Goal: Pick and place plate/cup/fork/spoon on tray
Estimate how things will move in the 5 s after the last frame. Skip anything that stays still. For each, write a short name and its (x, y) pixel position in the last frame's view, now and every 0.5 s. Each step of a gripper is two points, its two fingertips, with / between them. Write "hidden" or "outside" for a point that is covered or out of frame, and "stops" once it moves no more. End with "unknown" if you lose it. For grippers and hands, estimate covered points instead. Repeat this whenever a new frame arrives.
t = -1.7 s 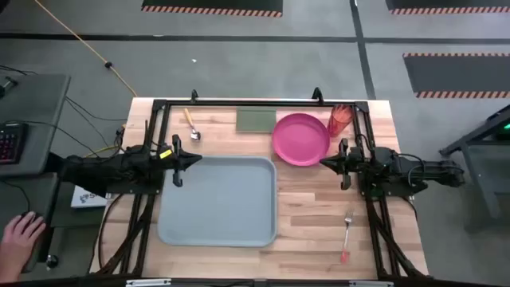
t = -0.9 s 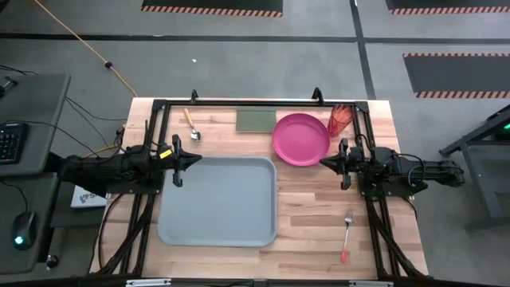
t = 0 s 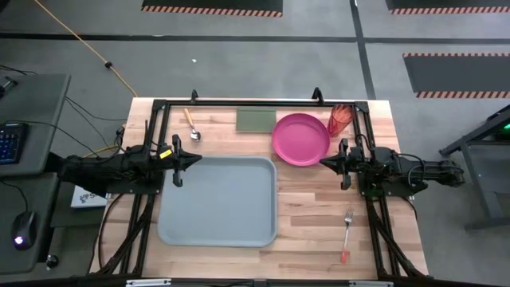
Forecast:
robot's left gripper: (202, 157)/(202, 157) (202, 157)/(202, 157) (202, 157)/(202, 157) (202, 157)/(202, 157) (202, 157)/(202, 157) (202, 157)/(202, 157) (202, 157)/(202, 157) (202, 157)/(202, 157) (195, 137)/(196, 137) (189, 126)/(195, 130) (191, 129)/(198, 133)

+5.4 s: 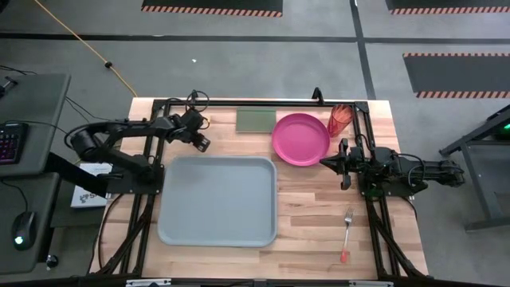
spoon with wooden handle: hidden hidden hidden hidden (192, 125) (192, 125) hidden hidden (223, 145) (231, 159) (244, 182)
robot's left gripper: (194, 136)/(201, 140) (196, 134)/(202, 138) (198, 131)/(204, 135) (201, 135)/(206, 140) (199, 137)/(205, 142) (201, 137)/(206, 142) (199, 133)/(203, 137) (202, 134)/(202, 134) (218, 135)/(218, 135) (229, 161)/(229, 161) (234, 200)/(234, 200)

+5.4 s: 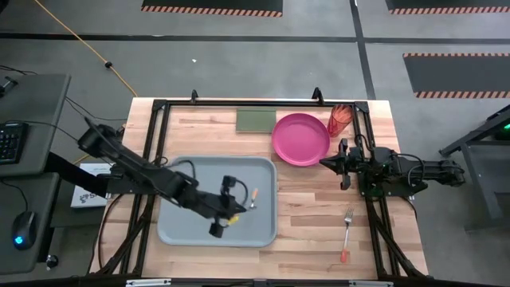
spoon with wooden handle: (253, 199) (254, 197) (245, 199) (235, 206) (234, 206) (234, 206) (234, 206) (235, 206) (240, 204) (245, 204) (250, 203)
grey tray: (218, 201) (218, 201) (218, 201) (218, 201) (218, 201) (218, 201) (218, 201) (218, 201) (221, 200) (224, 200) (228, 199)
robot's left gripper: (246, 211)/(246, 211) (252, 215)/(252, 215) (250, 221)/(250, 221) (249, 216)/(248, 219) (217, 207)/(217, 208) (219, 196)/(219, 196) (231, 192)/(231, 192) (227, 204)/(227, 204) (227, 202)/(227, 202) (233, 191)/(233, 191) (243, 191)/(243, 191)

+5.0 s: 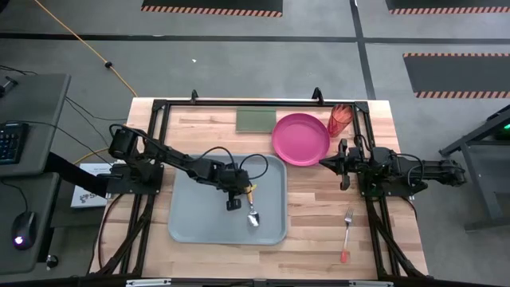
robot's left gripper: (243, 191)/(243, 191) (247, 191)/(247, 191) (252, 190)/(252, 190) (247, 187)/(247, 187) (254, 185)/(254, 185) (257, 181)/(257, 181) (230, 151)/(230, 151) (218, 143)/(218, 143) stops
robot's right gripper: (318, 162)/(318, 162) (318, 162)/(318, 162) (318, 162)/(318, 162) (318, 162)/(318, 162) (318, 162)/(318, 162) (318, 162)/(318, 162) (318, 162)/(318, 162) (336, 151)/(336, 151) (293, 170)/(293, 170) (324, 207)/(324, 207) (347, 229)/(347, 229)

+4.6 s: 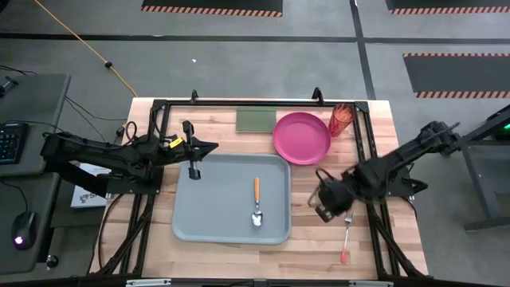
fork with red handle: (347, 236) (347, 236) (347, 236) (347, 236) (325, 223) (299, 206) (280, 195) (276, 191) (272, 196) (272, 200) (273, 201)
robot's left gripper: (218, 144)/(218, 144) (219, 145)/(219, 145) (219, 145)/(219, 145) (219, 146)/(219, 146) (217, 143)/(217, 143) (208, 150)/(208, 150) (207, 159)/(207, 159) stops
robot's right gripper: (332, 215)/(332, 215) (346, 232)/(348, 232) (341, 231)/(350, 229) (343, 230)/(349, 229) (343, 225)/(343, 225) (306, 204)/(306, 204) (273, 196)/(273, 196) (277, 199)/(277, 199) (273, 205)/(273, 205) (272, 206)/(270, 205) (278, 190)/(278, 190)

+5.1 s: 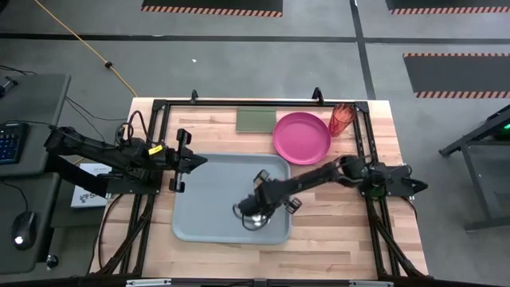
robot's right gripper: (280, 188)/(280, 188) (282, 188)/(282, 188) (281, 187)/(281, 187) (280, 184)/(280, 184) (278, 182)/(278, 182) (279, 182)/(279, 182) (279, 182)/(279, 182) (272, 179)/(272, 179) stops

